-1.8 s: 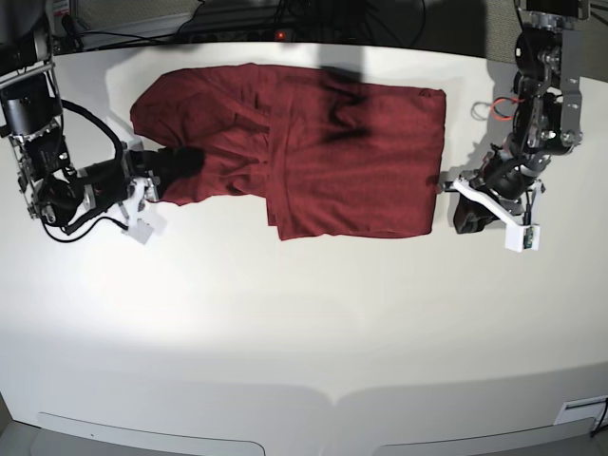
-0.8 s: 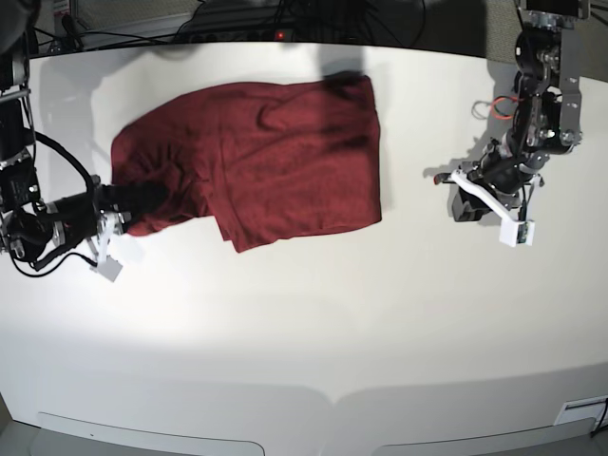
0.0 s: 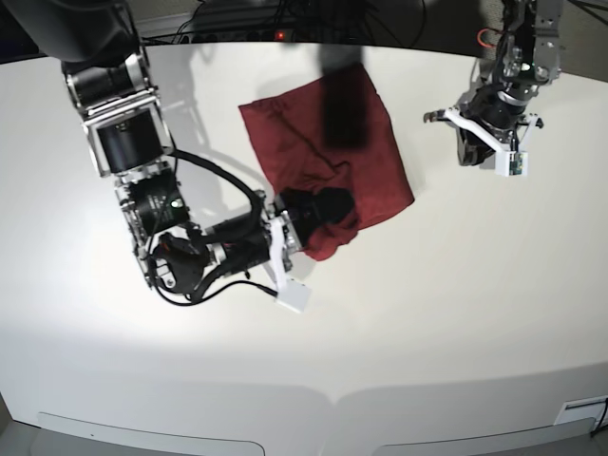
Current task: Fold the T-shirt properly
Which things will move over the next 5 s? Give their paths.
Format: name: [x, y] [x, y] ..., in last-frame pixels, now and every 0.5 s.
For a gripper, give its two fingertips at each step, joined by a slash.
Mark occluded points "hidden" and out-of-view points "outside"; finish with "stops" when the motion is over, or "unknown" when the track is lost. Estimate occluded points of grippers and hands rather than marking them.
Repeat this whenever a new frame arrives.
dark red T-shirt: [331, 158] [349, 153] [359, 152] stops
robot's left gripper: [451, 153]/[445, 152] [427, 150]/[421, 149] [485, 158]/[479, 157] [468, 190]/[462, 189] [413, 176]/[407, 174] [408, 174]/[402, 173] [408, 174]/[402, 173] [410, 173]/[404, 171] [410, 171]/[404, 169] [413, 170]/[407, 167] [473, 191]/[467, 191]
robot's right gripper: [353, 224]/[352, 225] [411, 189]/[406, 194] [420, 202]/[412, 212] [350, 268]/[340, 280] [343, 210]/[332, 221] [355, 206]/[347, 215] [346, 202]/[341, 207] [382, 195]/[382, 195] [365, 214]/[353, 231] [365, 193]/[353, 212] [370, 193]/[358, 212]

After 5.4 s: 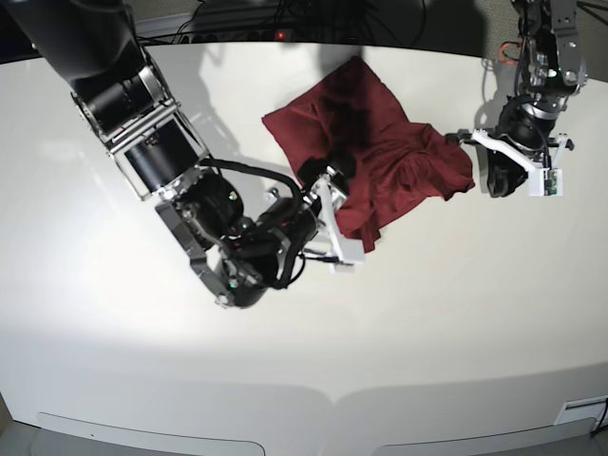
dark red T-shirt: [363, 153] [363, 152] [364, 152] [365, 151] [377, 144] [385, 139] [384, 139] [383, 146] [381, 180] [370, 226] [394, 258]
robot's left gripper: [494, 193]/[488, 193] [494, 193]/[488, 193] [494, 193]/[488, 193] [495, 195]/[489, 195] [495, 197]/[489, 196] [493, 190]/[493, 190] [395, 182]/[395, 182] [330, 109]/[330, 109] [344, 137]/[344, 137] [399, 203]/[399, 203] [434, 235]/[433, 235]
robot's right gripper: [361, 169]/[351, 189] [382, 187]/[382, 189] [403, 135]/[403, 137] [400, 90]/[400, 91] [452, 69]/[451, 91] [465, 146]/[462, 167] [386, 243]/[385, 243] [387, 222]/[387, 223] [352, 223]/[352, 224] [299, 206]/[299, 207] [300, 178]/[300, 178]

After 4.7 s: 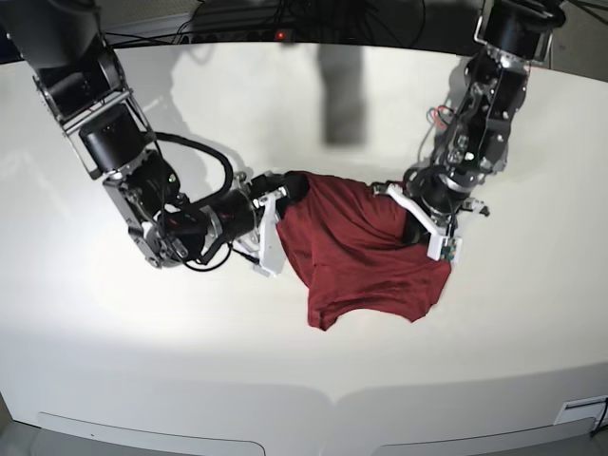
dark red T-shirt: [363, 248] [414, 265] [426, 259] [429, 256] [424, 246] [418, 236] stops
robot's left gripper: [409, 226]/[409, 226] [454, 226]/[454, 226] [438, 244]/[438, 244] [459, 182]/[458, 182] [465, 181]/[464, 181] [489, 181]/[488, 181] [494, 183]/[493, 183] [526, 167]/[525, 167] [518, 97]/[517, 97] [498, 6]/[498, 6] outside
robot's right gripper: [306, 184]/[306, 184] [301, 215]/[301, 215] [337, 285]/[336, 285] [366, 256]/[366, 256] [364, 219]/[364, 219] [375, 158]/[375, 158] [383, 143]/[383, 144] [329, 181]/[329, 182] [230, 125]/[229, 125] outside outside

